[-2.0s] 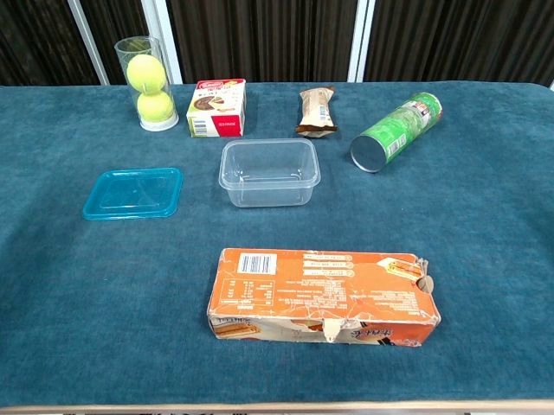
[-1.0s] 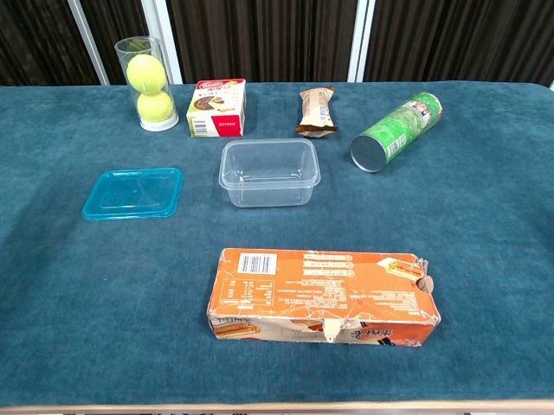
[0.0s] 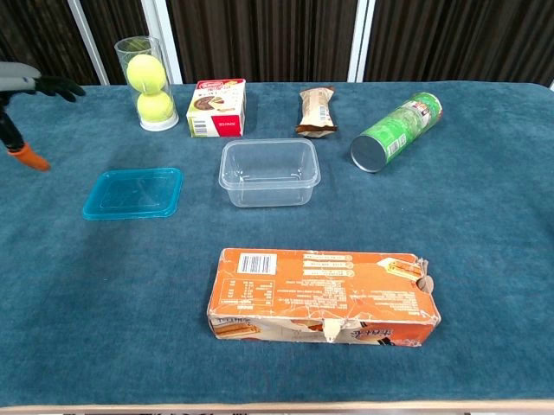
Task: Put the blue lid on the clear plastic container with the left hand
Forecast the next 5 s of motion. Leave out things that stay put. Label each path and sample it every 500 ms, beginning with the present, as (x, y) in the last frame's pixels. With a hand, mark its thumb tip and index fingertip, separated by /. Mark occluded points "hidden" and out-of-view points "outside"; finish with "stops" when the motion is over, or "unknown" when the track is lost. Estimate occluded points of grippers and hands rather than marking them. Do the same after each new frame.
blue plastic lid: (134, 194) (134, 194) (134, 194) (134, 194) (134, 192) (133, 191) (132, 191) (124, 183) (130, 162) (166, 134) (228, 123)
left robot hand: (48, 168)/(74, 100) (85, 192)/(112, 129) (100, 211)/(125, 147) (120, 220)/(145, 157) (125, 221)/(148, 160) (127, 221)/(149, 162) (127, 220)/(147, 162) (119, 211)/(139, 154) (122, 188)/(146, 133) (156, 160)/(182, 105) (219, 146)/(241, 96)

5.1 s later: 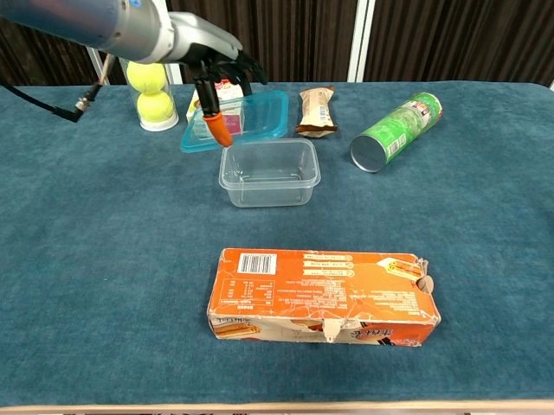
blue plastic lid: (236, 121) (248, 135) (255, 141) (262, 148) (265, 154) (265, 156) (266, 157) stops
left robot hand: (228, 144)/(248, 95) (245, 158)/(257, 109) (251, 166)/(264, 115) (259, 173)/(271, 121) (261, 179)/(274, 128) (261, 182)/(274, 130) (263, 182)/(275, 130) (266, 184)/(277, 133) (265, 185)/(274, 133) stops

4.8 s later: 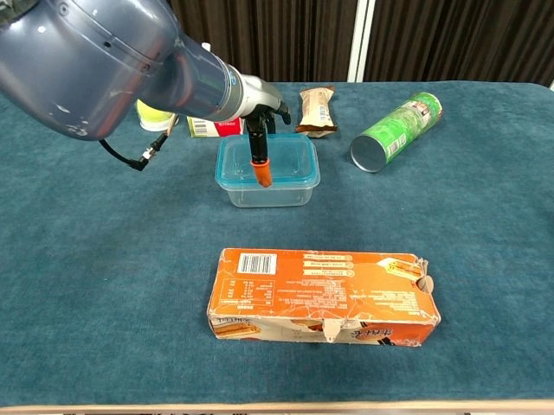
left robot hand: (267, 186)/(272, 134) (268, 187)/(271, 134) (267, 188)/(270, 129) (263, 183)/(269, 122) (259, 176)/(271, 112) (257, 143)/(264, 111) (263, 120)/(266, 115) (258, 118)/(261, 119) (241, 123)/(243, 123) (239, 127)/(242, 127) (245, 130)/(248, 130)

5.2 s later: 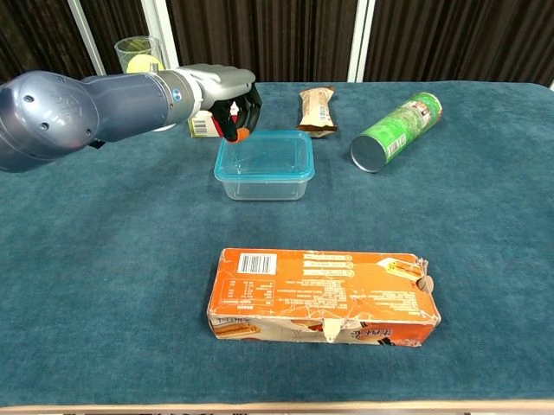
left robot hand: (248, 131)/(250, 131) (249, 133)/(252, 133) (248, 136)/(251, 136) (248, 139)/(251, 140) (253, 133)/(255, 133) (274, 115)/(277, 115) (299, 114)/(301, 114) (305, 128)/(308, 128) (304, 135)/(307, 135) (305, 139)/(308, 139) (303, 140)/(305, 140)

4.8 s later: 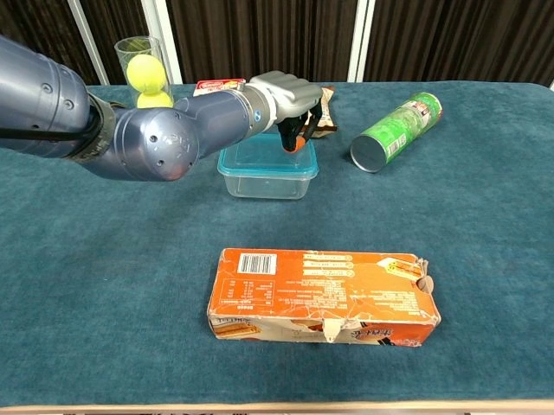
left robot hand: (303, 140)/(306, 140) (302, 141)/(305, 141) (302, 142)/(305, 142) (301, 144)/(304, 144) (299, 146)/(302, 146) (299, 146)/(302, 146) (308, 122)/(311, 122) (313, 139)/(316, 140) (311, 160)/(313, 160) (303, 163)/(306, 163) (297, 163)/(299, 163)

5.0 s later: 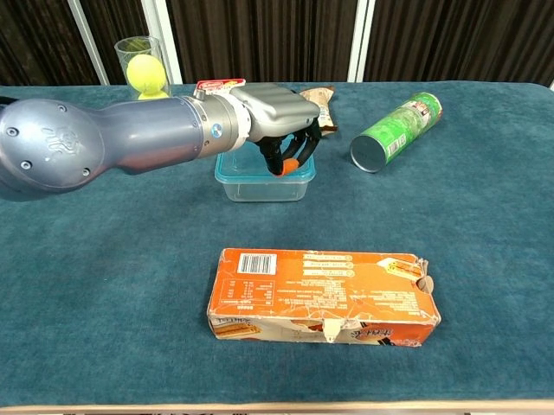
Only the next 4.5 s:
blue plastic lid: (265, 158) (265, 159) (266, 163) (269, 168) (269, 169) (268, 170) (265, 161) stops
left robot hand: (297, 163)/(299, 163) (299, 166)/(302, 166) (299, 172)/(302, 171) (300, 176)/(303, 176) (299, 179)/(302, 178) (297, 180)/(300, 179) (296, 149)/(305, 145) (144, 121)/(164, 74) outside outside

